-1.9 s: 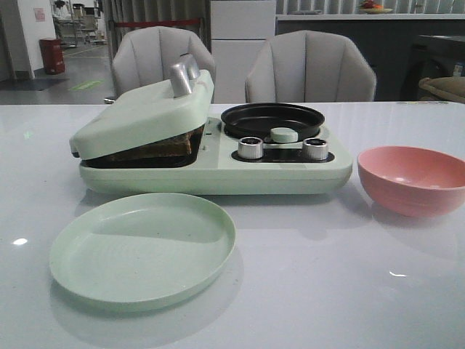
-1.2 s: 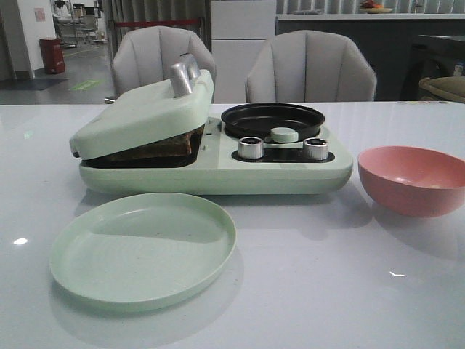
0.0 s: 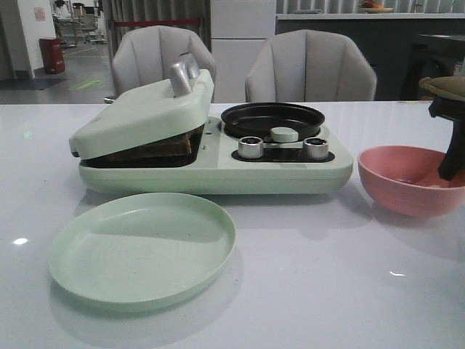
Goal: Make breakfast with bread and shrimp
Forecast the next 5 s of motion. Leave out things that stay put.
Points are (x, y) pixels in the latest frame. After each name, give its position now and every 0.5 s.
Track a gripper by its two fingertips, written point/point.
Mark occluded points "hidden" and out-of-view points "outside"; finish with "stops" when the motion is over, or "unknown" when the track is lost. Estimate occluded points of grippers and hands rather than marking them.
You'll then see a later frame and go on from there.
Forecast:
pink bowl: (414, 180) (411, 163) (353, 86) (296, 27) (296, 45) (259, 59) (262, 62) (278, 43) (291, 16) (327, 20) (369, 79)
orange and white shrimp: hidden hidden hidden (286, 45) (289, 75) (265, 95) (261, 116) (258, 128) stops
robot's right gripper: (447, 179)/outside (439, 178)/(453, 185) (399, 106)/(410, 112) (323, 30)/(334, 33) (330, 39)/(342, 38) (283, 30)/(293, 22) (277, 41)/(285, 30) (311, 27)/(323, 22) (326, 8)/(338, 10) (358, 15)/(371, 18) (453, 71)/outside

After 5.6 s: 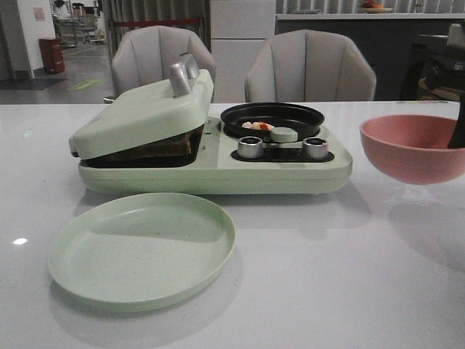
pink bowl: (419, 148) (416, 180) (421, 180) stops
robot's right gripper: (455, 150)/outside (447, 191)/outside (459, 155)/outside (459, 4)/outside outside outside outside outside outside stops

